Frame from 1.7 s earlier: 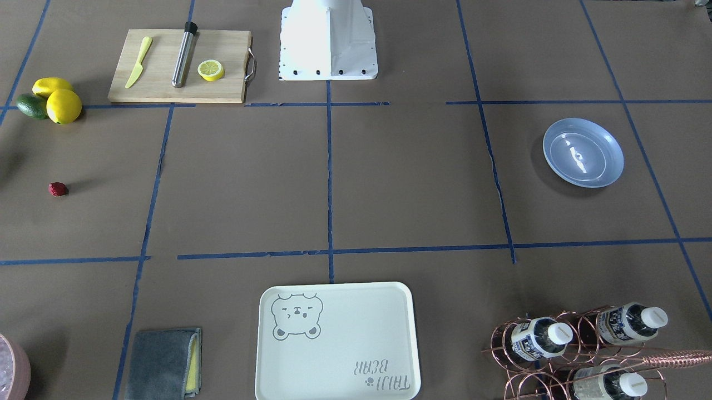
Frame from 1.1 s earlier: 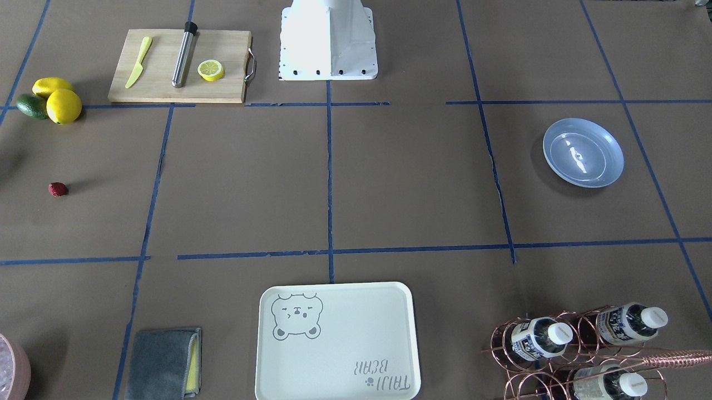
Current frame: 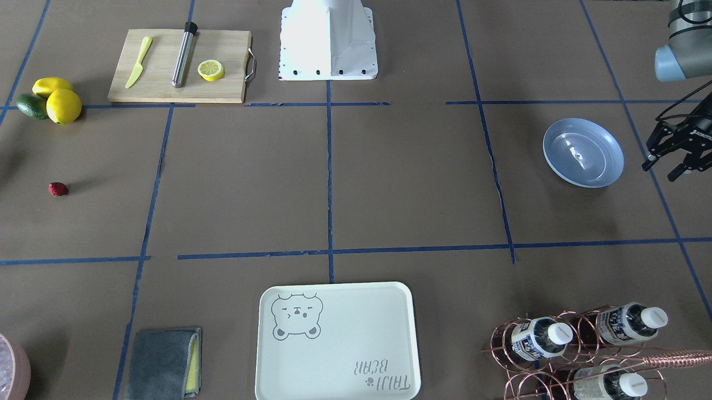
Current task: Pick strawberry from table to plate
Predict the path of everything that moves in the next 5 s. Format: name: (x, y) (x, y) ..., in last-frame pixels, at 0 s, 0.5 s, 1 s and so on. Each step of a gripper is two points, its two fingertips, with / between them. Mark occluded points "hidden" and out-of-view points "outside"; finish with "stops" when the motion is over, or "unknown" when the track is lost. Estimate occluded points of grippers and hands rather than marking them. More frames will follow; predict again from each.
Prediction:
light blue plate: (583, 152) (583, 152) (570, 152) (530, 151) (489, 150) (392, 159) (349, 162) (342, 163) (335, 163) stops
robot's left gripper: (655, 179)/(632, 170) (629, 175)/(607, 167) (612, 171)/(605, 168) (592, 164)/(591, 163) (539, 164)/(538, 163) (418, 176)/(417, 175) (371, 176)/(369, 175) (376, 178)/(362, 170) (415, 174)/(383, 156) (537, 176)/(499, 156) (707, 178)/(662, 167)

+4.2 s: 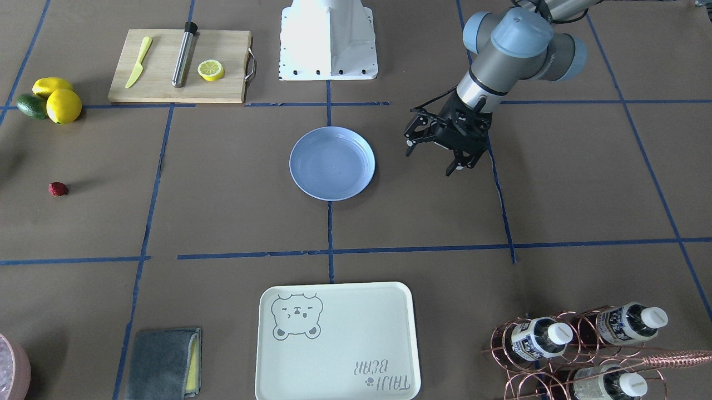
red strawberry: (58, 189) (58, 189) (58, 189) (58, 189) (58, 189) (58, 189) (59, 189) (67, 188) (76, 188) (156, 192) (233, 182)
robot's left gripper: (449, 172)/(413, 154) (619, 179)/(577, 160) outside/(706, 164) outside stops
robot's right gripper: outside outside (8, 148)/outside (49, 145)/outside (60, 156)/(13, 166) (64, 177)/(21, 187) (73, 182)/(33, 190) (69, 187)/(44, 192) (80, 187)/(65, 191) (180, 195)/(165, 198) (285, 173)/(271, 174)

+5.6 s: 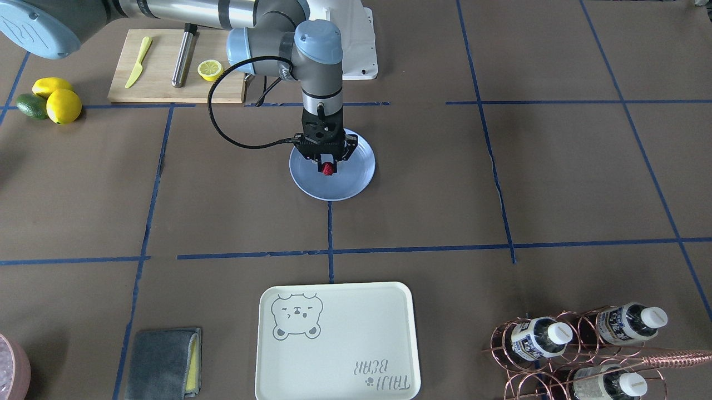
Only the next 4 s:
robot's right gripper: (333, 171)/(320, 171) (335, 168)/(323, 167) (343, 164)/(319, 164) (320, 178)/(279, 182) (177, 203)/(129, 213) outside outside outside outside

